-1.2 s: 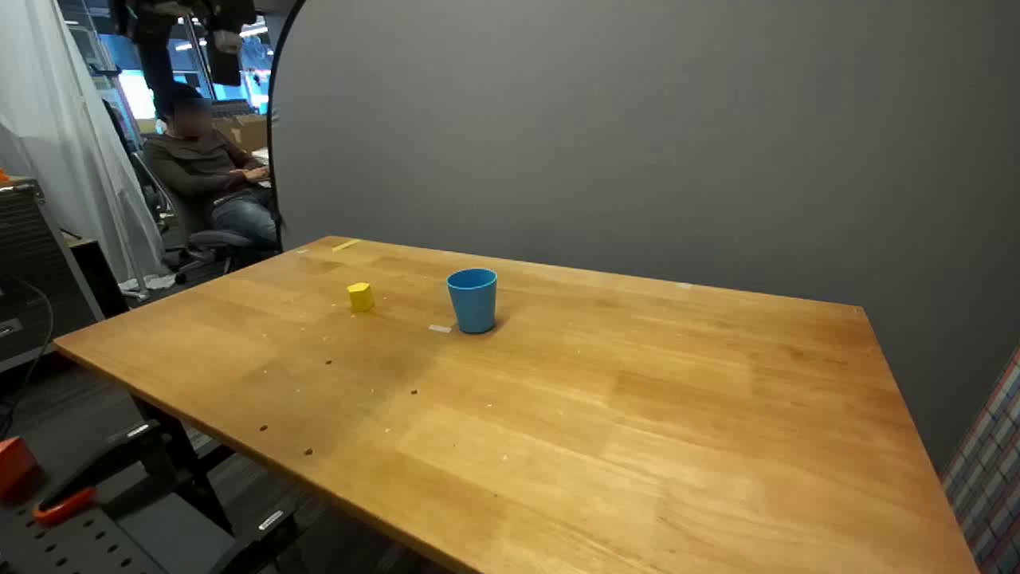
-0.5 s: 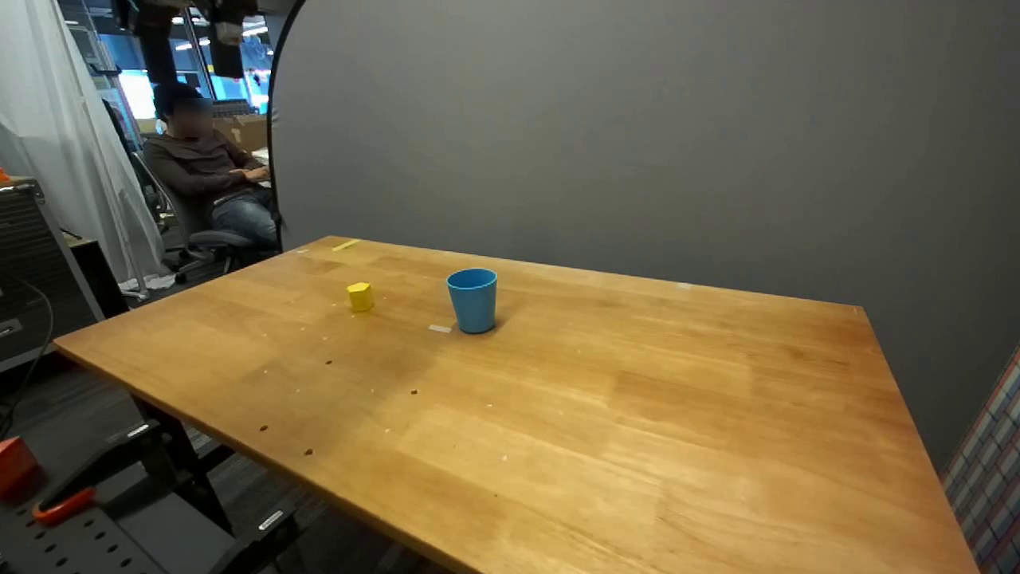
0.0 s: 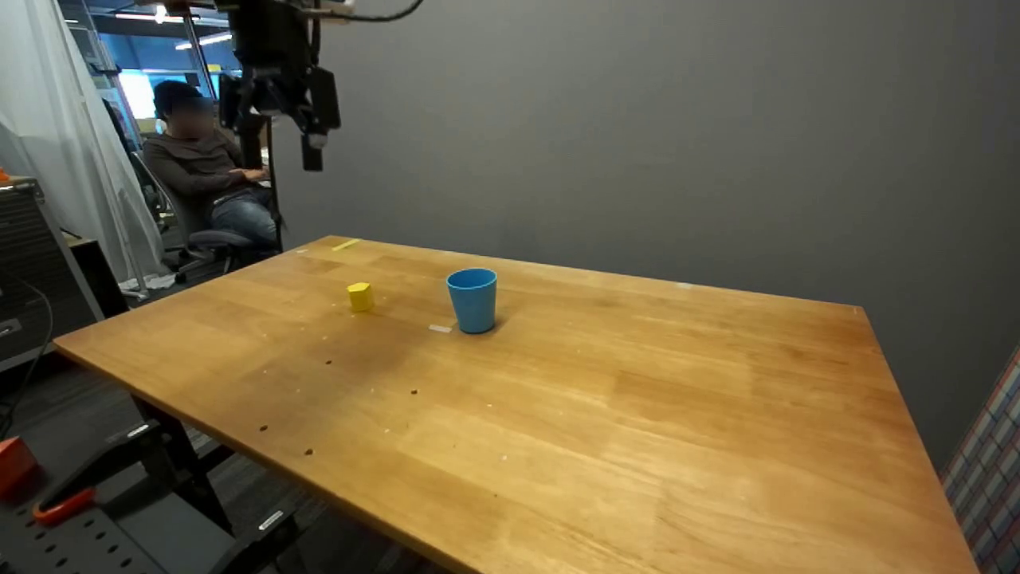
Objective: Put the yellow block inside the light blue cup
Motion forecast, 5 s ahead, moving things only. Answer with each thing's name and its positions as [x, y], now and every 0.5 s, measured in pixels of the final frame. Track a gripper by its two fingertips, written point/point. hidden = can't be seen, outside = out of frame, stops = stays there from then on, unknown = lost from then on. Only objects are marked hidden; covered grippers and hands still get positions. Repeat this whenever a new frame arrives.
yellow block: [360, 297] [360, 297] [360, 297] [360, 297] [360, 297] [362, 298] [387, 269] [434, 239] [460, 247] hidden hidden
gripper: [313, 169]/[257, 169] [360, 238]/[312, 234] [366, 281]/[328, 274] [384, 286]/[351, 280] [386, 290]/[355, 285] [376, 303]/[355, 299] [386, 278]/[373, 276] [445, 236]/[433, 236] [467, 255]/[455, 254] [474, 261]/[457, 259] [473, 223]/[443, 223]

